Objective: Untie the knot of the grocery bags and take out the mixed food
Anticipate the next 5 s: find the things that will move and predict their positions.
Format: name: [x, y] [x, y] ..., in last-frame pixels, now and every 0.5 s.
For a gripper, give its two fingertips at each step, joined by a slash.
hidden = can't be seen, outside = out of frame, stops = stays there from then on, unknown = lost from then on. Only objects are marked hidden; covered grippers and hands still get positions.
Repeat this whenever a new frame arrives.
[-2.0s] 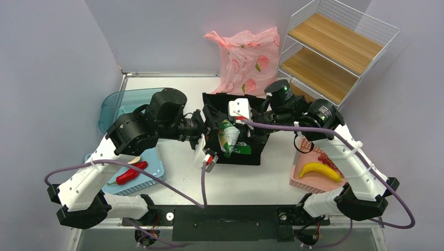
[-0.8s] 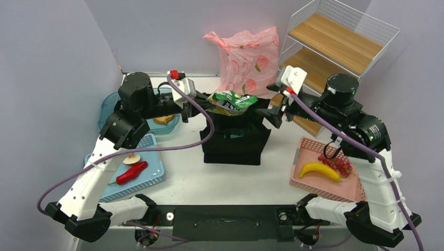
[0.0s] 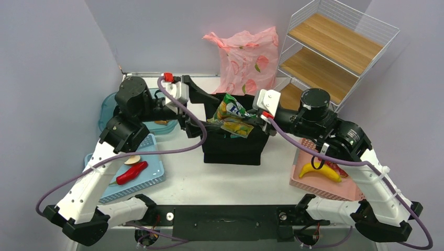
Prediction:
yellow-green candy packet: [232, 116] [232, 118] [231, 98] [234, 85] [240, 74] [274, 75] [284, 71] [289, 73] [292, 68] [294, 63] [295, 63]
robot's left gripper: [219, 101]/[221, 125] [231, 110]/[231, 135] [227, 107]/[228, 110] [232, 91]/[233, 94] [231, 83]/[233, 95] [205, 61]/[214, 74] [202, 63]/[211, 78] [200, 66]/[210, 80] stops
robot's right gripper: [243, 118]/[244, 113] [245, 121]/[246, 115] [248, 102]/[259, 88] [240, 103]/[250, 93] [241, 103]/[243, 102] [266, 97]/[268, 97] [273, 85]/[275, 86] [277, 87]/[279, 87] [282, 76]/[284, 76] [286, 77]/[289, 77] [292, 73]/[301, 73]

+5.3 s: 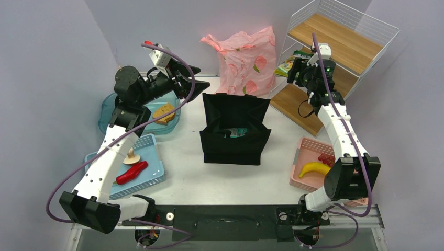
teal candy packet: [234, 135] [234, 135] [234, 135] [234, 135] [234, 135] [233, 138] [232, 145] [232, 148] hidden [230, 142] [230, 129]
black fabric bag: [235, 130] [235, 130] [235, 130] [235, 130] [235, 130] [235, 134] [239, 142] [240, 146] [239, 142] [237, 137] [236, 136]
robot's left gripper: [200, 69]/[209, 82] [200, 70]/[210, 83] [201, 72]/[210, 85] [200, 76]/[209, 90] [198, 102]/[208, 115] [209, 137]/[209, 139] [205, 159]/[206, 160] [207, 164]/[208, 166] [205, 145]/[205, 146] [206, 143]/[206, 144] [205, 134]/[205, 135]
robot's right gripper: [290, 72]/[306, 74] [293, 77]/[314, 78] [289, 86]/[300, 86] [286, 82]/[295, 81] [267, 79]/[284, 71] [237, 126]/[241, 118] [248, 166]/[251, 148] [243, 159]/[246, 141] [240, 155]/[241, 137] [242, 148]/[242, 144] [238, 133]/[239, 131]

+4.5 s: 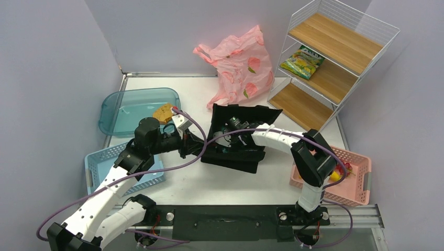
teal candy packet: [230, 142] [230, 128] [233, 108] [225, 113] [221, 122] [218, 102] [224, 100] [229, 97] [219, 78] [227, 77] [232, 78]
pink plastic bag: [240, 67] [239, 68] [236, 69] [233, 71] stops
robot's left gripper: [206, 143]/[206, 144] [204, 133]/[205, 134] [194, 108]/[202, 125] [212, 109]/[207, 129] [216, 115]/[209, 125] [201, 98]/[202, 103] [218, 101]/[219, 104] [221, 106]/[222, 109] [215, 85]/[217, 83] [223, 89]/[224, 86] [228, 92]/[230, 90]
robot's right gripper: [242, 147]/[242, 145] [238, 130]/[239, 128] [241, 116]/[241, 114] [232, 121]/[232, 119] [225, 131]/[225, 129] [238, 89]/[252, 70] [236, 101]/[250, 75] [236, 91]/[242, 81] [251, 100]/[265, 82] [223, 121]/[229, 99] [229, 116]/[233, 100]

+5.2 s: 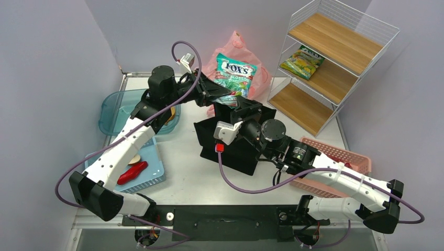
teal candy packet: [234, 79] [237, 85] [267, 88] [290, 81] [310, 78] [325, 74] [332, 74] [332, 75] stops
robot's left gripper: [230, 94]/[231, 91] [228, 96]/[232, 91] [204, 93]/[216, 93] [203, 96]/[216, 97] [200, 96]/[214, 98] [199, 93]/[213, 96] [199, 93]/[213, 96] [198, 93]/[212, 96] [198, 94]/[213, 99] [198, 94]/[212, 100] [192, 93]/[207, 99]
robot's right gripper: [232, 110]/[237, 96] [240, 102]/[241, 100] [272, 103]/[273, 101] [292, 94]/[293, 93] [312, 86]/[313, 84] [326, 81]/[327, 79] [329, 82]/[333, 76] [322, 94]/[329, 79] [315, 102]/[322, 87] [296, 89]/[307, 74] [268, 69]/[279, 58]

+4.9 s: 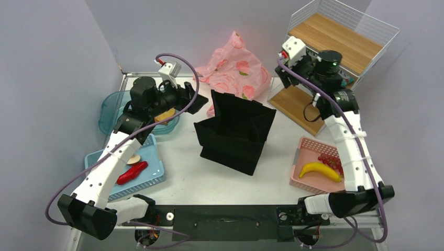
pink plastic bag: [233, 73] [233, 73] [233, 73] [233, 74] [232, 74] [227, 73] [225, 73] [224, 76] [216, 74] [215, 53] [218, 51]
robot's left gripper: [193, 93]/[208, 99] [188, 99]/[203, 103] [186, 101]/[200, 105] [184, 107]/[199, 109] [184, 108]/[198, 111] [183, 90]/[198, 95] [205, 53]/[217, 69] [205, 57]/[214, 73] [199, 64]/[200, 65] [188, 43]/[190, 45] [202, 54]/[203, 56]
robot's right gripper: [277, 71]/[288, 59] [254, 62]/[265, 54] [245, 63]/[255, 55] [248, 65]/[260, 57] [252, 56]/[253, 55] [242, 60]/[243, 59] [232, 56]/[233, 55] [222, 64]/[223, 63] [220, 61]/[230, 49] [232, 58]/[245, 42] [214, 69]/[225, 48]

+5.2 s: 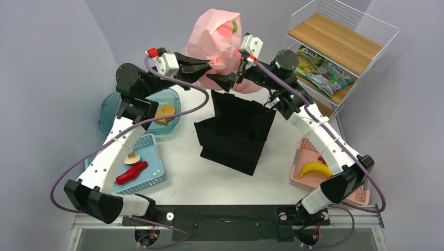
pink plastic bag: [220, 53] [216, 66] [221, 67] [217, 74] [218, 82] [216, 90] [210, 83] [206, 101] [222, 103] [228, 91] [220, 94]
robot's left gripper: [215, 61]/[215, 63] [221, 67]/[221, 69] [184, 53]/[195, 74] [206, 68]/[213, 90] [211, 67]/[221, 92] [205, 81]/[206, 83] [196, 79]/[197, 80] [223, 103]/[223, 105] [225, 103]/[225, 115] [194, 77]/[205, 104] [221, 82]/[227, 108]
robot's right gripper: [207, 74]/[217, 48] [205, 74]/[206, 71] [213, 67]/[213, 65] [202, 76]/[202, 75] [192, 93]/[192, 92] [203, 101]/[202, 94] [235, 101]/[247, 72] [208, 118]/[212, 87] [214, 105]/[215, 102] [223, 89]/[224, 87] [208, 99]/[208, 98]

